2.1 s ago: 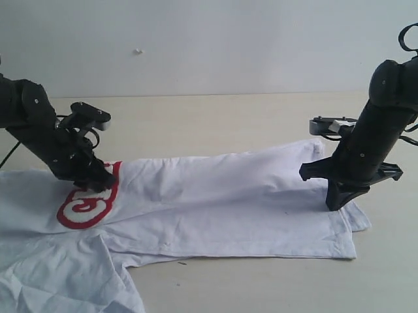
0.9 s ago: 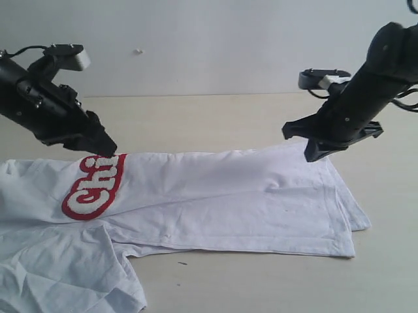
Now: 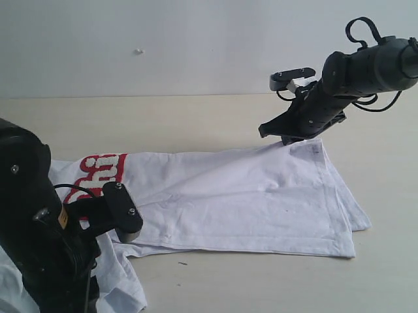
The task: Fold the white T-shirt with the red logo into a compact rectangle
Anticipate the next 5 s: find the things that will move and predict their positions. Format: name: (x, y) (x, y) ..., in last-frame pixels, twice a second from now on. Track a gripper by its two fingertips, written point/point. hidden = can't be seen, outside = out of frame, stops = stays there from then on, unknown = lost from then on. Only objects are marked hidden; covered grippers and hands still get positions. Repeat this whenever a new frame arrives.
white T-shirt with red logo: (152, 214) (152, 214) (162, 207) (173, 201) (183, 194) (183, 198) stops
robot's left gripper: (85, 296)/outside (100, 289)/outside (101, 305)/outside (75, 277)/(76, 281) (138, 158)/(137, 161) (123, 143)/(118, 182) (143, 170)/(143, 171) (117, 199)/(118, 199) (119, 198)/(119, 198) (126, 158)/(126, 159) (34, 166)/(35, 166)
robot's right gripper: (284, 142)/(285, 142) (285, 148)/(286, 148) (286, 151)/(286, 151) (287, 156)/(287, 156) (287, 156)/(287, 156) stops

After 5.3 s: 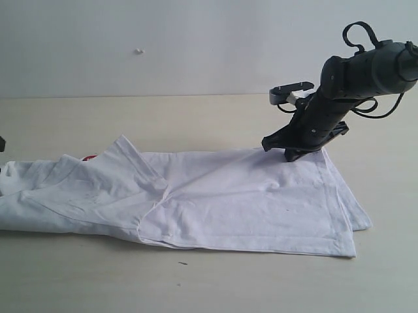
white T-shirt with red logo: (183, 198) (183, 198) (183, 198) (184, 197) (200, 191) (238, 184) (246, 190) (254, 197) (259, 201) (258, 201) (261, 196)
robot's left gripper: outside outside/(9, 173) (8, 191)/(31, 176) (17, 176)/(20, 173) (80, 101)/(83, 99) (262, 81)/(267, 79) (279, 108)/(319, 100) (163, 104)/(175, 105) (94, 116)/(95, 116) (98, 109)/(99, 109) (99, 108)/(99, 108)
robot's right gripper: (287, 159)/(290, 159) (286, 159)/(291, 158) (286, 159)/(291, 158) (286, 155)/(291, 154) (287, 112)/(293, 111) (321, 12)/(329, 13) outside (379, 89)/(410, 91) (327, 169)/(350, 175) (315, 182)/(337, 189) (301, 148)/(301, 148)

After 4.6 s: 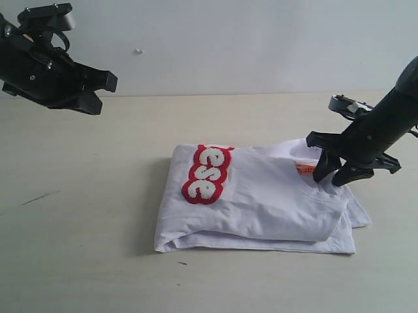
white T-shirt with red logo: (258, 202) (261, 194) (264, 190) (264, 190) (260, 191) (242, 197) (226, 201) (223, 204) (219, 204) (174, 211) (174, 211)
robot's left gripper: (98, 109)/(99, 109) (99, 108)/(99, 108) (99, 109)/(99, 109) (132, 137)/(133, 137) (196, 184)/(197, 184) (174, 226)/(174, 226) (116, 221)/(116, 221) (167, 151)/(168, 152) (175, 190)/(176, 190) (133, 206)/(133, 206) (132, 164)/(133, 164)
robot's right gripper: (311, 179)/(331, 185) (305, 120)/(305, 120) (308, 107)/(327, 109) (303, 154)/(303, 154) (291, 190)/(291, 190) (260, 197)/(261, 197) (248, 194)/(248, 194) (267, 144)/(267, 144) (279, 145)/(279, 145) (280, 148)/(280, 148) (277, 171)/(277, 171)

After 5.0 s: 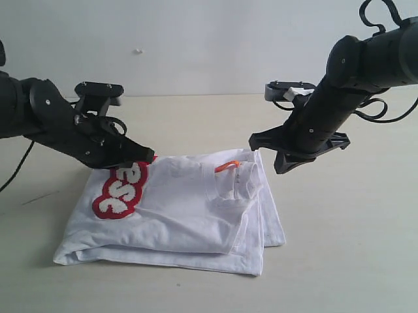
robot's left gripper: (132, 164)/(133, 164) (132, 162)/(132, 162) (116, 223)/(117, 223) (125, 193)/(126, 193) (176, 242)/(176, 242) (138, 148)/(138, 148) (120, 134)/(120, 134) (120, 136)/(121, 136) (121, 152)/(121, 152) stops
robot's right gripper: (277, 171)/(277, 171) (275, 168)/(275, 168) (276, 171)/(276, 171) (276, 171)/(276, 171) (276, 171)/(276, 171) (251, 173)/(252, 173) (222, 223)/(222, 223) (244, 210)/(244, 210) (269, 179)/(269, 179) (263, 201)/(263, 201) (260, 210)/(260, 210)

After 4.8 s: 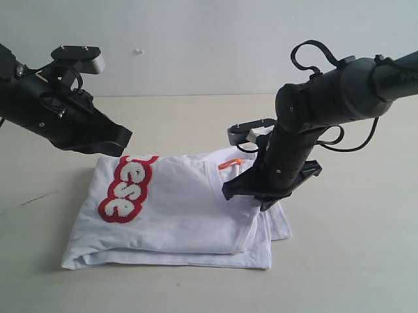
robot's left gripper: (121, 150)/(121, 151) (122, 153)/(122, 153) (122, 153)/(123, 153) (123, 154)/(124, 154) (117, 139)/(117, 139) (93, 109)/(93, 109) (55, 45)/(55, 45) outside outside outside outside
robot's right gripper: (258, 211)/(258, 211) (254, 179)/(254, 179) (244, 218)/(245, 218) (206, 229)/(206, 228) (225, 246)/(225, 246) (213, 229)/(213, 229) (225, 128)/(226, 128) outside outside outside outside

